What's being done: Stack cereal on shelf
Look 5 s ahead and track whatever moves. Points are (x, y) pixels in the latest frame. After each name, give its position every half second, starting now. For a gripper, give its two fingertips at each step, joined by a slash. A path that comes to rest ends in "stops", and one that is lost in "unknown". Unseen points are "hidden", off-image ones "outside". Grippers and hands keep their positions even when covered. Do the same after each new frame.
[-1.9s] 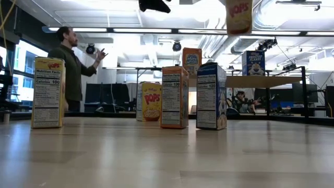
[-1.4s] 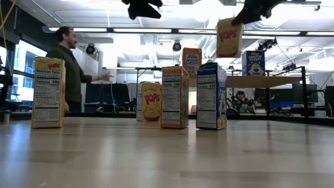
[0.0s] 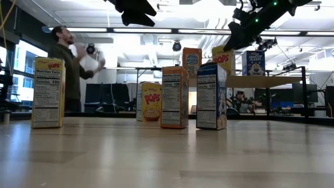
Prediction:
robot's right gripper: (224, 50)/(228, 51) (225, 51)/(229, 52) (226, 52)/(230, 53) (225, 48)/(231, 49) (227, 37)/(233, 39) (225, 27)/(230, 34) (220, 38)/(227, 45) (218, 51)/(226, 55) (220, 52)/(228, 55) (220, 52)/(228, 55) (219, 59)/(227, 61)

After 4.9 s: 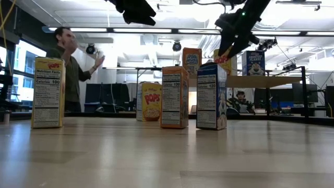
robot's right gripper: (219, 56)/(228, 58) (219, 65)/(227, 66) (223, 67)/(232, 67) (226, 68)/(234, 68) (226, 69)/(235, 67) (226, 69)/(234, 68) (223, 66)/(230, 66) (211, 37)/(213, 41) (212, 21)/(208, 27) (216, 13)/(208, 20) (221, 15)/(207, 22)

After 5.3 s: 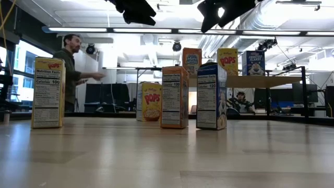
blue Frosted Flakes cereal box: (211, 96) (211, 96) (211, 96) (211, 96) (211, 96) (217, 96) (222, 79) (233, 59) (249, 43) (261, 29) (266, 40)
robot's right gripper: (219, 27)/(204, 32) (226, 44)/(205, 49) (223, 67)/(203, 67) (223, 73)/(203, 73) (223, 77)/(204, 77) (224, 79)/(212, 78) (231, 63)/(220, 62) (236, 40)/(230, 37) (254, 30)/(250, 29) (264, 12)/(261, 12) (268, 30)/(264, 30)

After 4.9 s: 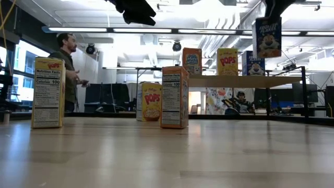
blue Frosted Flakes cereal box: (267, 38) (264, 51) (262, 55) (262, 58) stops
robot's right gripper: (268, 26)/(265, 26) (264, 39)/(260, 39) (263, 42)/(259, 43) (263, 47)/(259, 47) (262, 48)/(259, 48) (263, 47)/(259, 47) (263, 45)/(259, 44) (267, 38)/(264, 37) (274, 31)/(271, 34) (268, 37)/(267, 41) (266, 47)/(266, 49)

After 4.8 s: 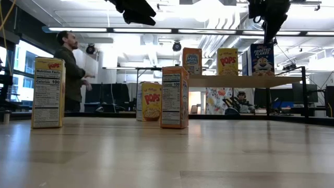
robot's right gripper: (266, 44)/(265, 47) (268, 47)/(267, 50) (269, 45)/(270, 49) (272, 34)/(273, 39) (273, 49)/(275, 51) (266, 60)/(268, 61) (267, 61)/(270, 60) (265, 60)/(269, 60) (254, 50)/(257, 54) (236, 22)/(239, 28) (232, 33)/(235, 36)

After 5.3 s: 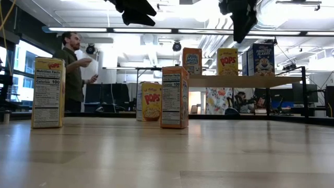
robot's right gripper: (235, 42)/(239, 44) (241, 53)/(244, 53) (243, 55)/(246, 54) (243, 55)/(246, 54) (243, 54)/(246, 53) (244, 52)/(246, 51) (245, 53)/(248, 52) (246, 53)/(249, 52) (245, 53)/(248, 52) (243, 48)/(244, 48) (242, 40)/(243, 41)

